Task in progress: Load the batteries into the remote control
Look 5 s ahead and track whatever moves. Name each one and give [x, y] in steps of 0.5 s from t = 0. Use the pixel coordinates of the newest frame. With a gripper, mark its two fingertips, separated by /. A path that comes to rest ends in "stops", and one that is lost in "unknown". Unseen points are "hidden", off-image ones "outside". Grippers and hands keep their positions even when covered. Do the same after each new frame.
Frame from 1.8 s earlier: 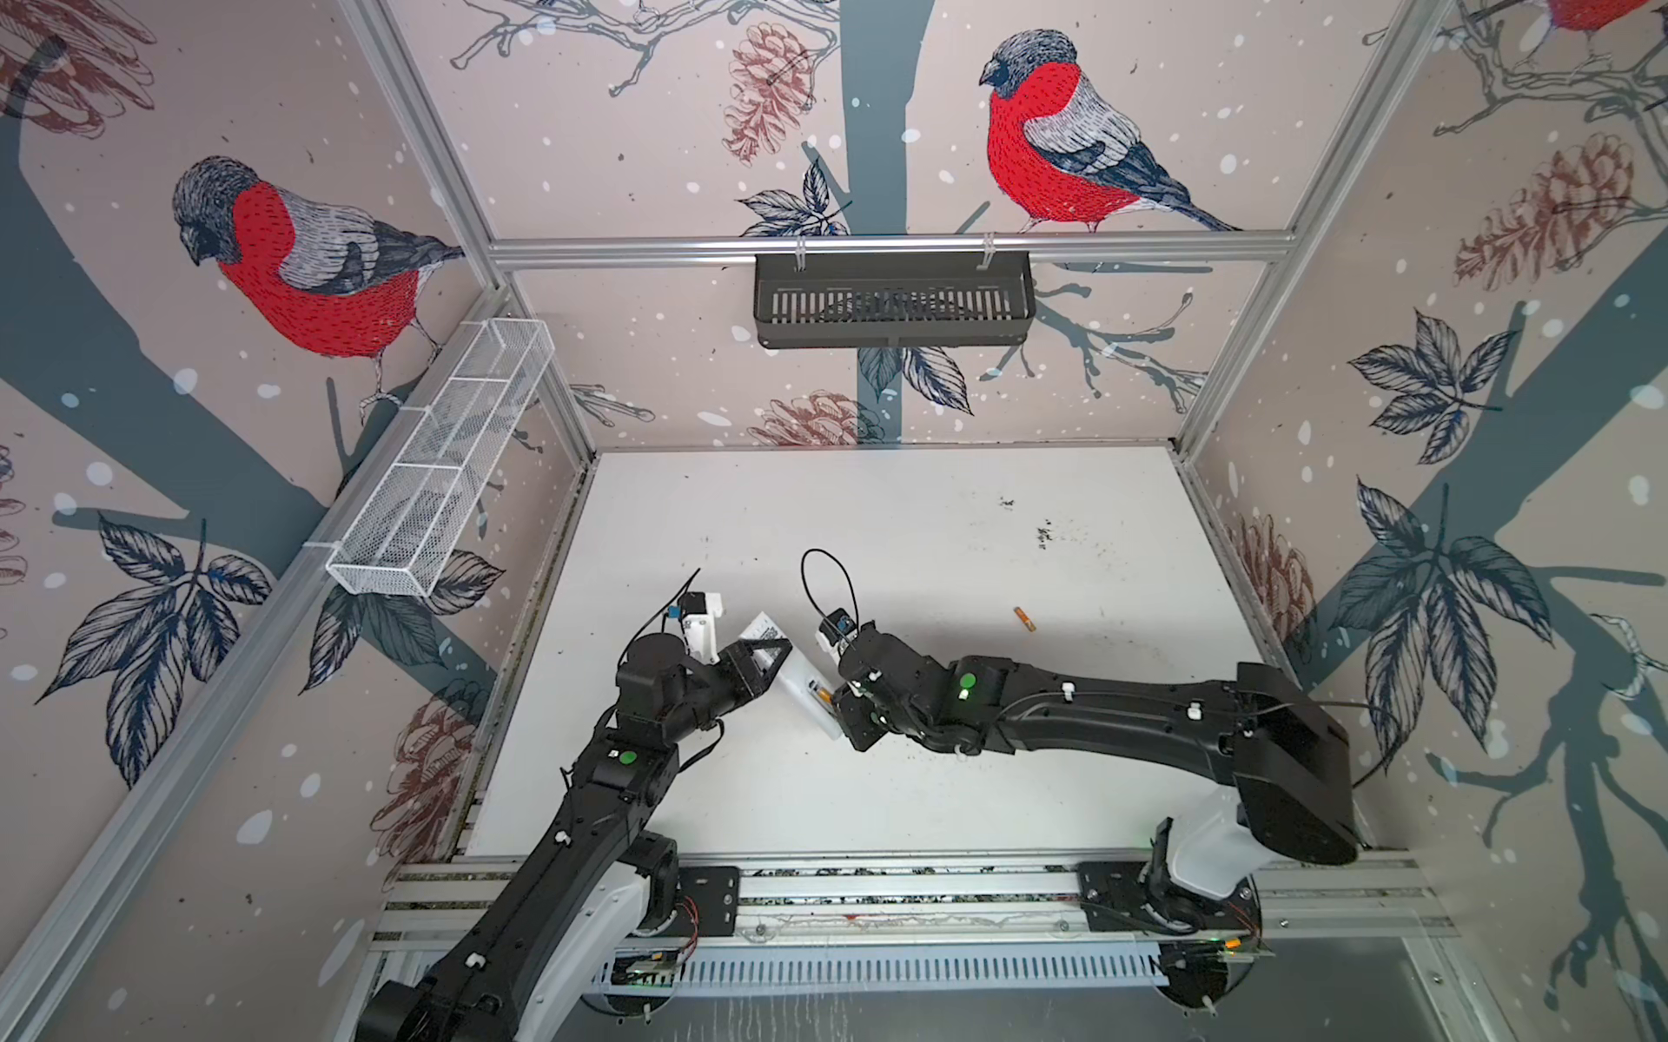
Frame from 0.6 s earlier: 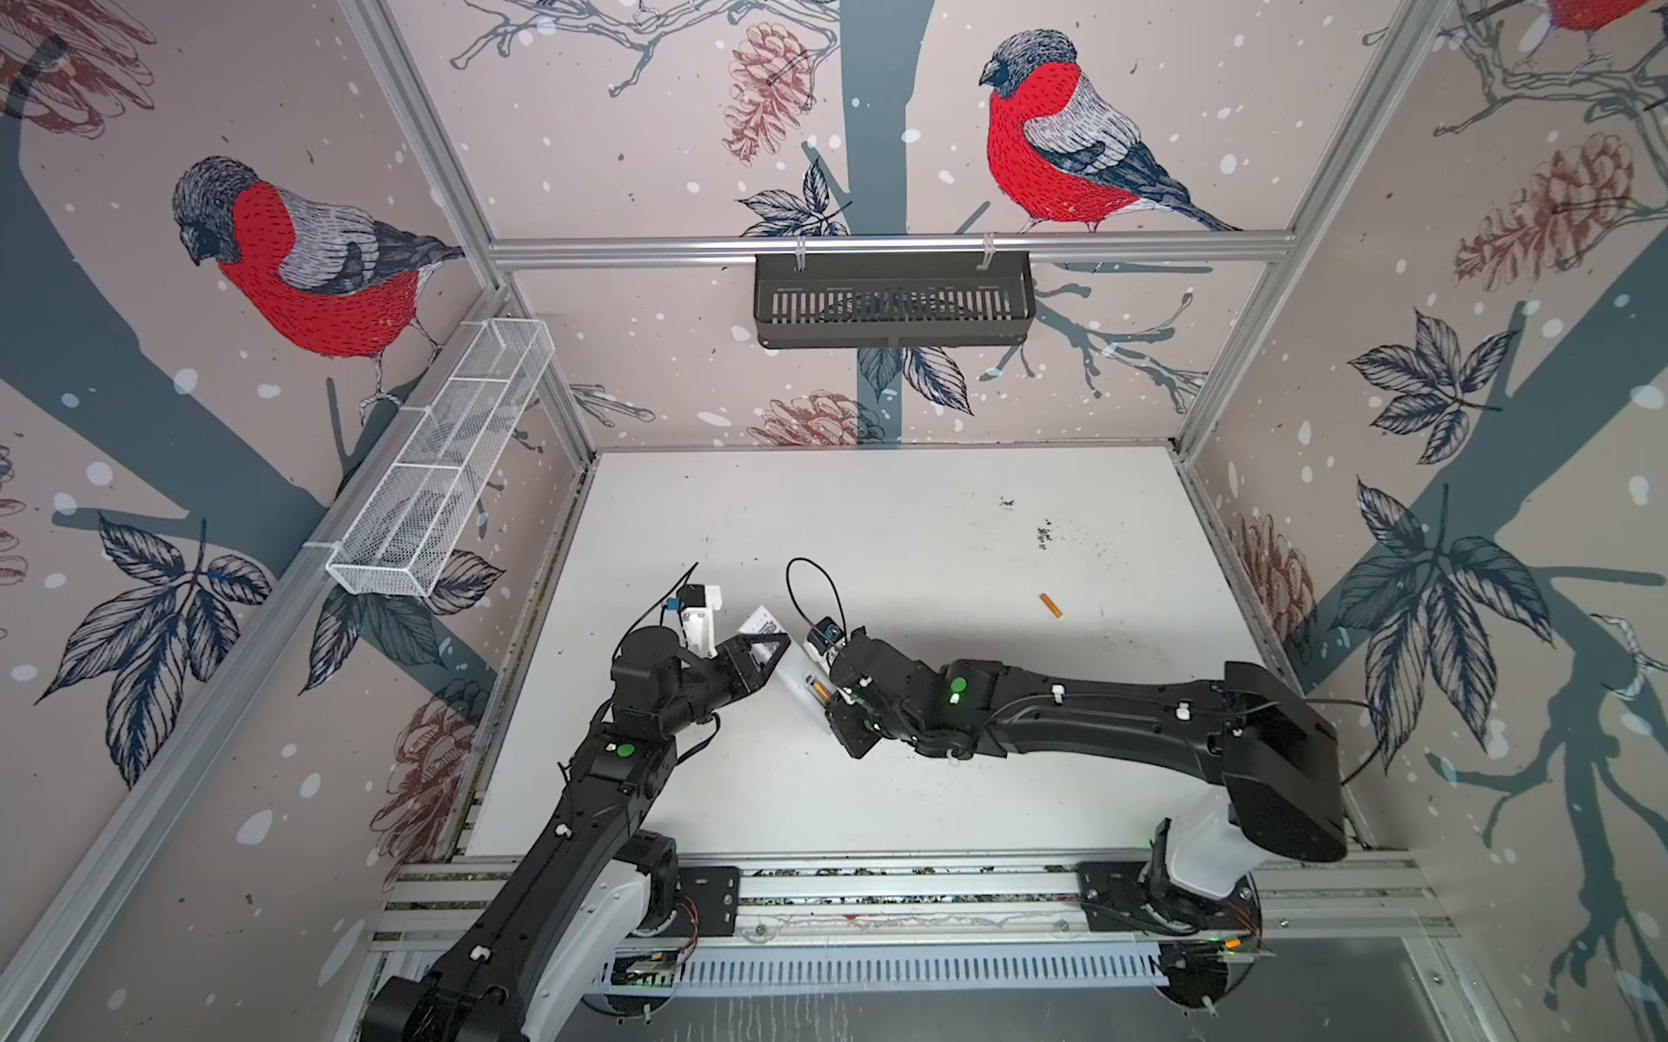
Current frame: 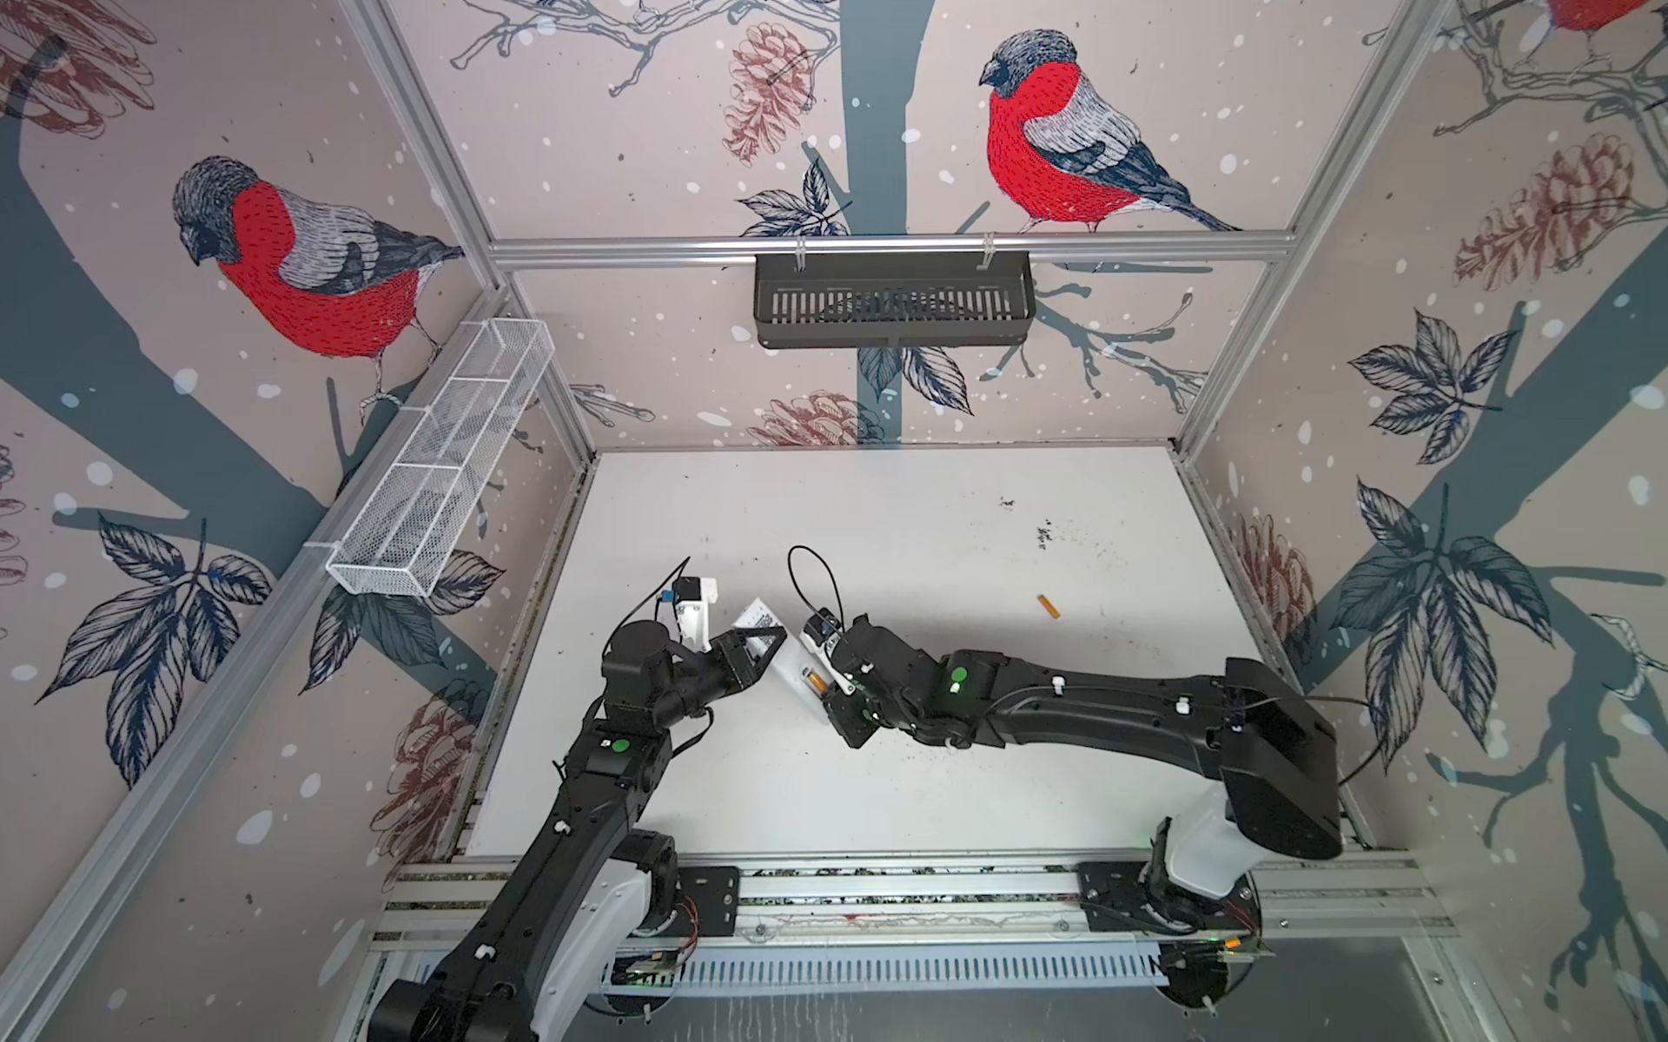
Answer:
orange battery: [818, 685] [823, 690] [830, 698] [839, 708] [842, 712] [842, 712] [842, 710] [839, 709] [832, 706] stops
right gripper: [821, 696]/[831, 685] [827, 700]/[838, 690] [838, 705]/[850, 694] [851, 714]/[869, 692] [856, 723]/[877, 689] [852, 726]/[873, 692] [850, 725]/[871, 691] [846, 721]/[867, 687] [838, 715]/[854, 691] [828, 709]/[839, 698] [824, 710]/[836, 698]

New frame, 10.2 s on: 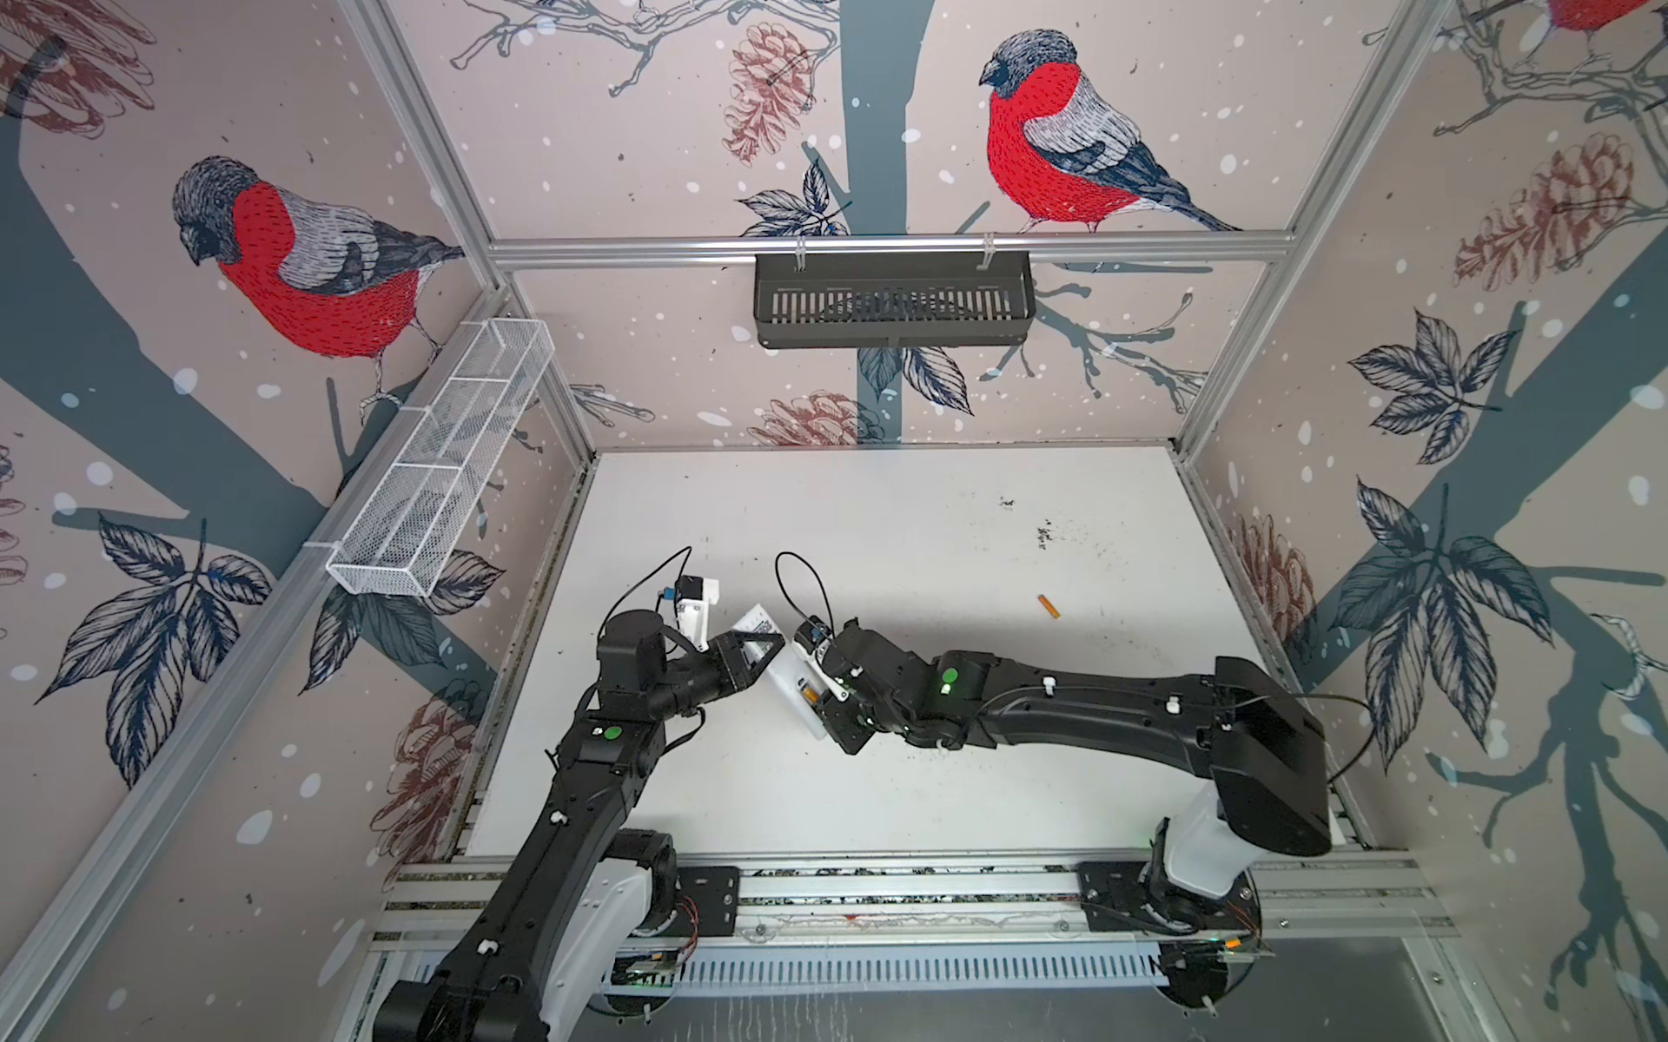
orange battery: [813, 696] [826, 689] [848, 696] [886, 689] [903, 689] [907, 693] [911, 697] [866, 696] [840, 703] [868, 688] [893, 691]
right gripper: [816, 703]/[826, 693] [823, 699]/[833, 688] [842, 698]/[853, 688] [878, 689]/[890, 680] [895, 689]/[908, 681] [899, 693]/[912, 685] [903, 697]/[916, 689] [868, 706]/[879, 696] [843, 716]/[854, 706] [869, 702]/[880, 691] [891, 700]/[904, 691]

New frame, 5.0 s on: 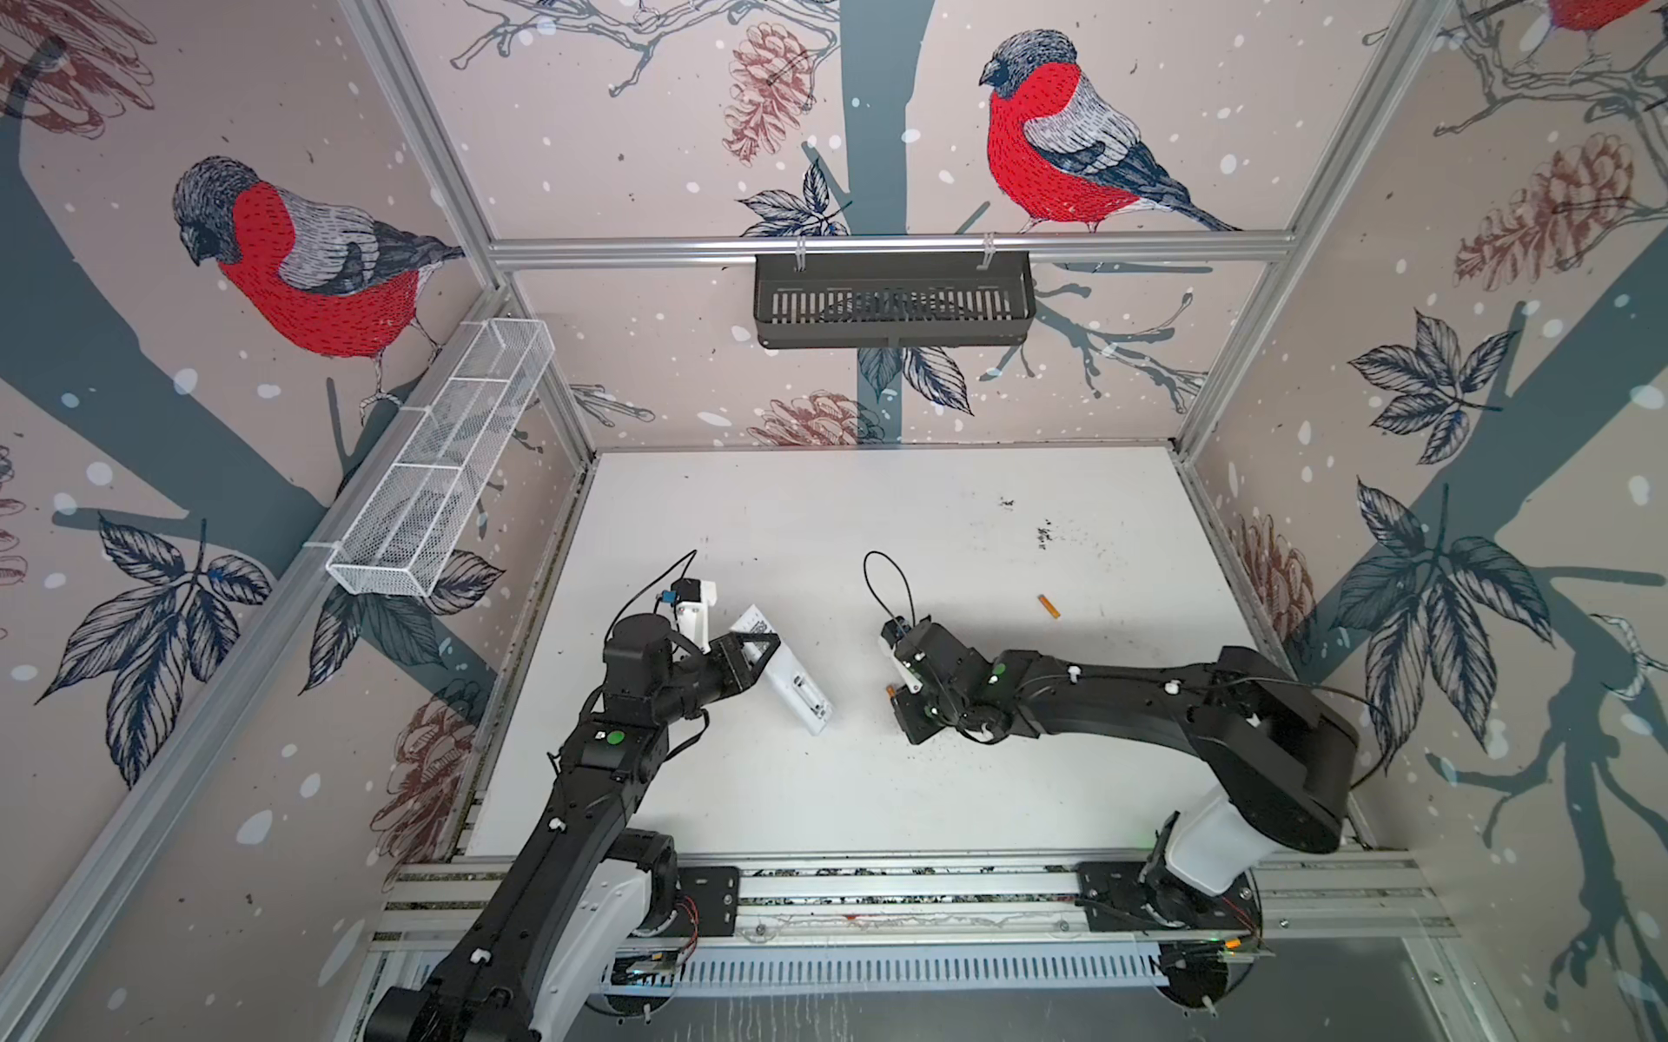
white remote control: [784, 669] [779, 667] [771, 662] [758, 657] stops
orange battery: [894, 693] [873, 724] [873, 724] hidden hidden hidden [884, 729] [879, 745] hidden hidden hidden
left gripper: [779, 636]/[764, 659] [771, 636]/[758, 659] [764, 630]/[751, 654] [751, 628]/[740, 652] stops
right gripper: [891, 701]/[904, 693] [876, 735]/[884, 722] [876, 729]/[884, 719] [856, 753]/[870, 743] [846, 746]/[859, 732] [850, 732]/[861, 717] [841, 724]/[853, 710] [832, 742]/[849, 740] [833, 751]/[851, 757] [836, 744]/[853, 751] [839, 737]/[855, 745]

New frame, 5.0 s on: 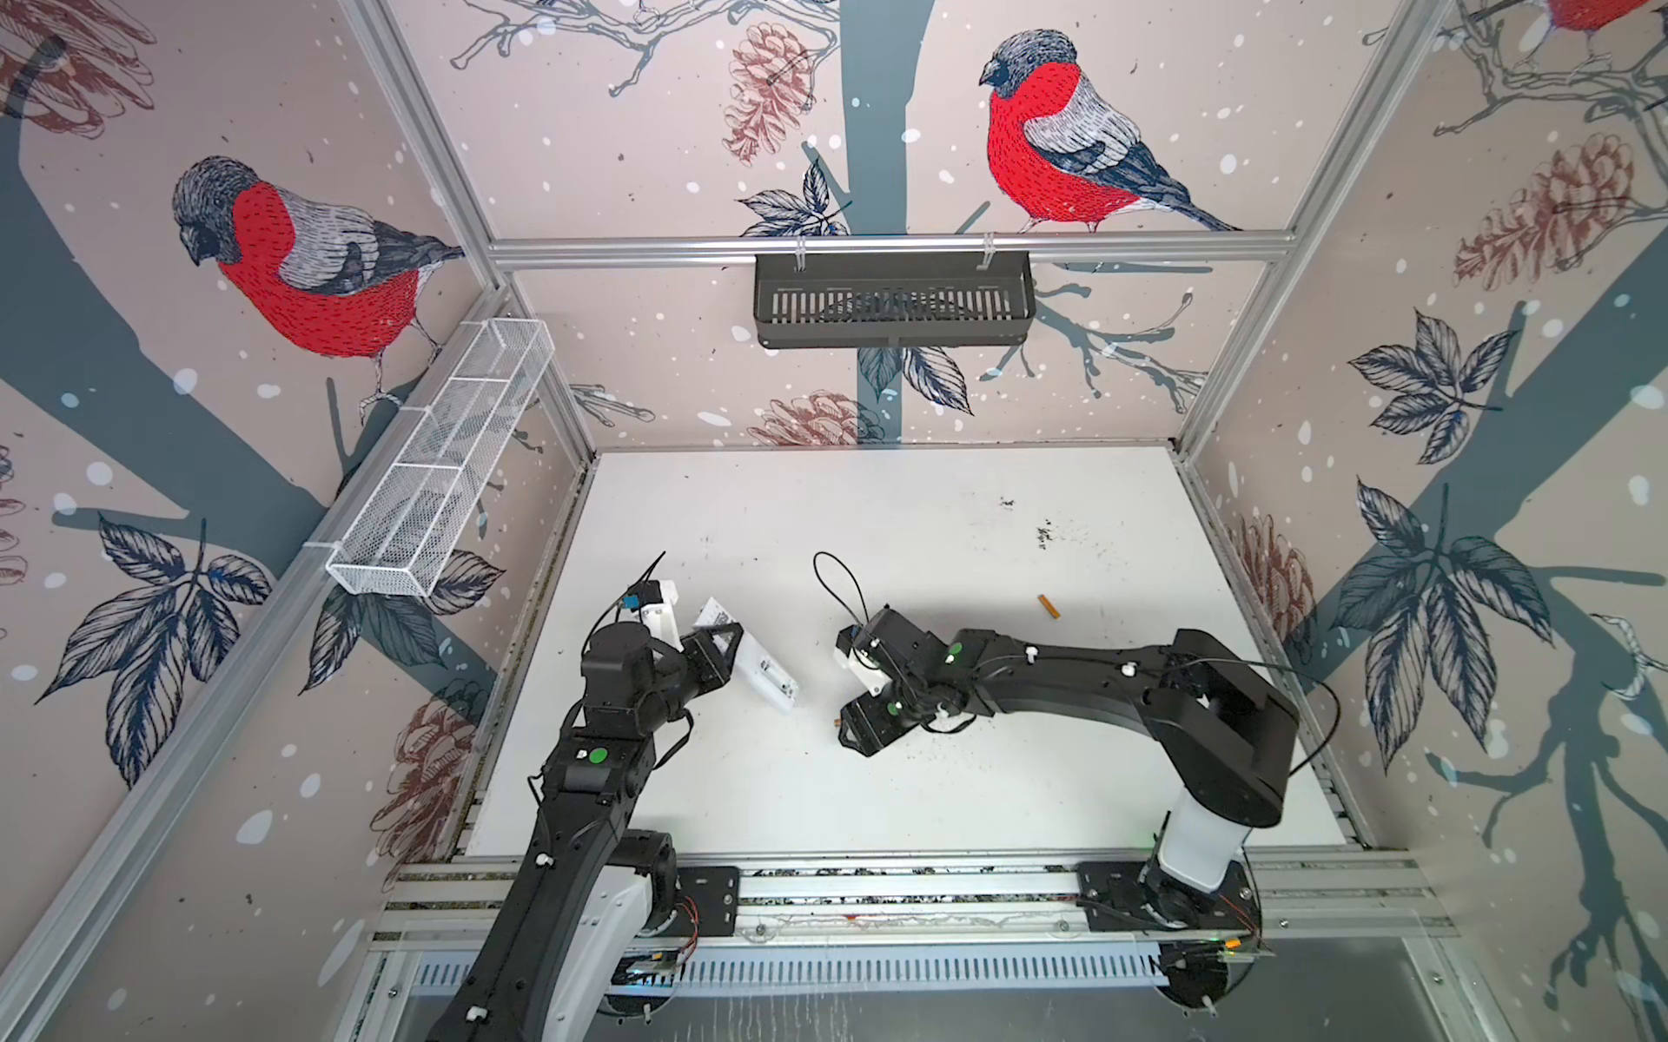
right gripper: [839, 737]/[855, 745] [805, 662]/[824, 667] [800, 664]/[818, 669] [873, 711]/[889, 719] [960, 689]/[971, 704] [982, 693]/[992, 707] [980, 696]/[990, 709] [970, 703]/[980, 711] [959, 703]/[970, 714] [954, 710]/[964, 719] [949, 716]/[959, 724]

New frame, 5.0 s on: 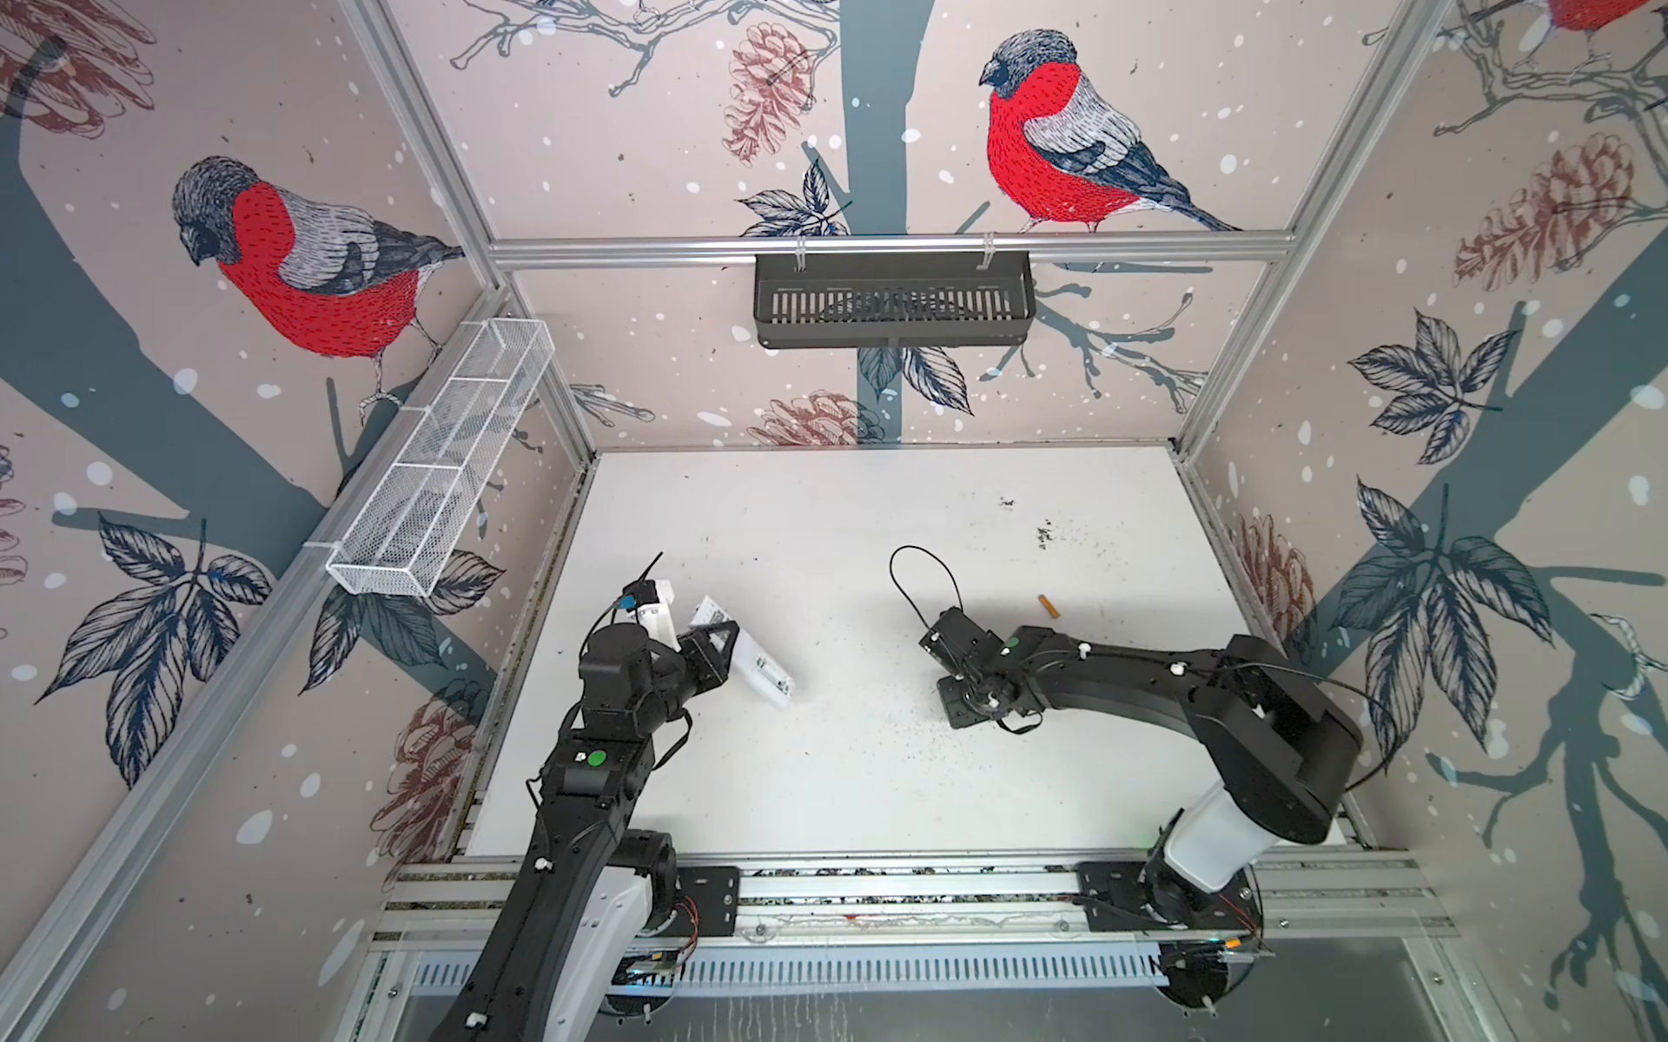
white remote control: [745, 651] [745, 651] [745, 651] [746, 651] [747, 651] [748, 651] [769, 667] [803, 693] [810, 702] stops
orange battery: hidden hidden hidden hidden hidden hidden hidden hidden [868, 727] [851, 728] [832, 728]
left gripper: [738, 623]/[727, 646] [738, 623]/[727, 646] [738, 623]/[727, 646] [738, 623]/[728, 647] [739, 624]/[728, 647] [740, 625]/[729, 648] [763, 639]/[749, 661] [800, 662]/[782, 683] [808, 669]/[789, 692] stops
right gripper: [949, 716]/[959, 724] [939, 715]/[952, 720] [936, 714]/[949, 721] [935, 715]/[948, 723] [933, 718]/[946, 724] [931, 721]/[944, 726] [932, 729]/[945, 738] [936, 742]/[949, 755] [887, 739]/[898, 735] [851, 739]/[861, 728] [834, 738]/[844, 728]

